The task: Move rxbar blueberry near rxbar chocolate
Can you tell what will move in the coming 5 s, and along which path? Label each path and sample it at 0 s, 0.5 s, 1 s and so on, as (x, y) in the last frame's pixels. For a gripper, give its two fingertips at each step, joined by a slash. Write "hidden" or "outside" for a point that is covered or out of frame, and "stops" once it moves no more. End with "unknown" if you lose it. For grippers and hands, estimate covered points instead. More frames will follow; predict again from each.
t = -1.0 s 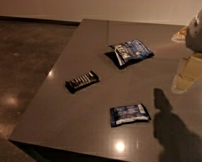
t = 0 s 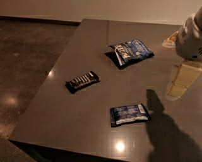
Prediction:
blue snack bar: (130, 115) (130, 115) (130, 115) (130, 115) (130, 115) (130, 115) (130, 114) (127, 108) (116, 97) (106, 90) (101, 88)
robot gripper: (163, 45)/(170, 98) (149, 62)/(162, 115) (140, 72)/(156, 125) (135, 79)/(151, 131) (133, 84)/(149, 131) (132, 90)/(145, 128) (133, 101)/(139, 120) (130, 97)/(135, 114) (120, 84)/(123, 102) (110, 78)/(112, 95) (105, 76)/(107, 92)

